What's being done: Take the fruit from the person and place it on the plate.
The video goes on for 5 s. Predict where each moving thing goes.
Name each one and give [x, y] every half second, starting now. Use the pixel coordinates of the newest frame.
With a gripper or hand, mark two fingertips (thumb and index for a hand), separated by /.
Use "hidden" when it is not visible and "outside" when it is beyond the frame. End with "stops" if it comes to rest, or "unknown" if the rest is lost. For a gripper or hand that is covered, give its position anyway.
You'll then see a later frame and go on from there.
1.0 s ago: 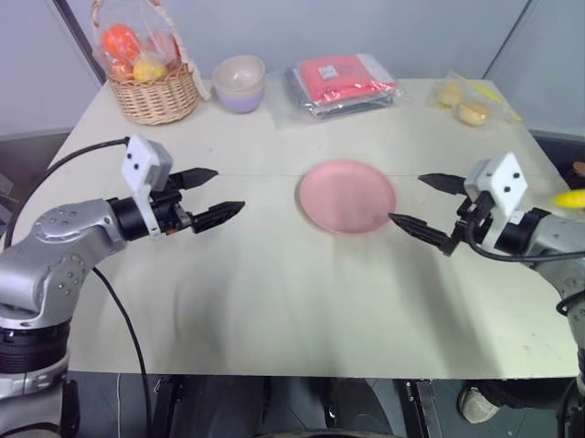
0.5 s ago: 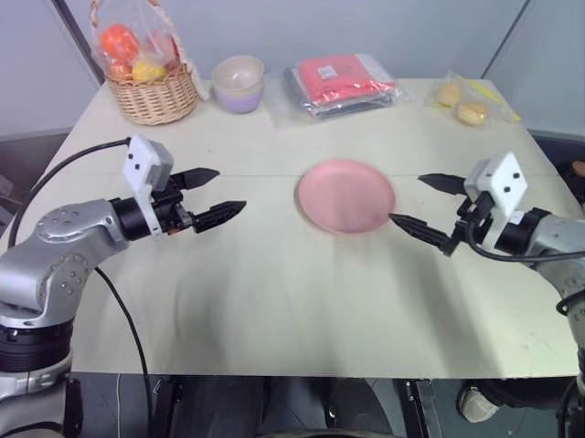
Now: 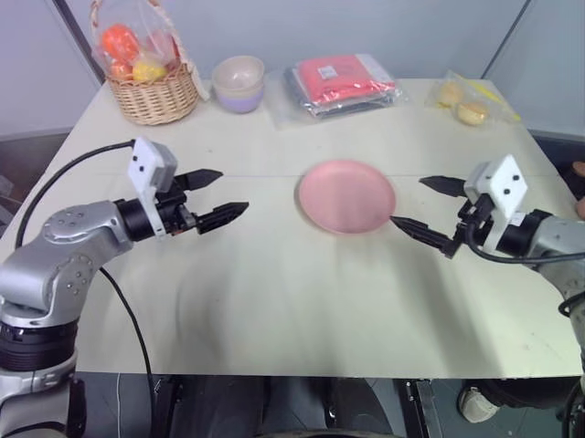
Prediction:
yellow banana: hidden [575, 200] [443, 124] [348, 77] [344, 75] [338, 74] [334, 73] [339, 127] [345, 178] [343, 184] [342, 189]
left gripper: [223, 173]/[250, 203] [223, 173]/[250, 203] [247, 147]/[275, 171] [278, 114]/[306, 130] [300, 102]/[326, 110] [318, 91]/[343, 96] [333, 81]/[355, 83] [338, 132]/[353, 137] [343, 182]/[353, 189] [336, 152]/[356, 166] [317, 109]/[345, 132]
right gripper: [419, 180]/[389, 217] [419, 180]/[389, 217] [416, 179]/[387, 216] [413, 178]/[384, 214] [416, 178]/[385, 215] [418, 180]/[386, 216] [420, 181]/[387, 216] [423, 191]/[387, 225] [426, 203]/[388, 235] stops
person's hand: outside [572, 183]/[554, 173] [458, 98]/[435, 84] [364, 40]/[341, 38] [359, 39]/[338, 36] [353, 40]/[332, 35] [347, 40]/[328, 35] [462, 137]/[430, 122] [569, 229]/[520, 202] [570, 233]/[519, 202] [570, 235]/[516, 202]

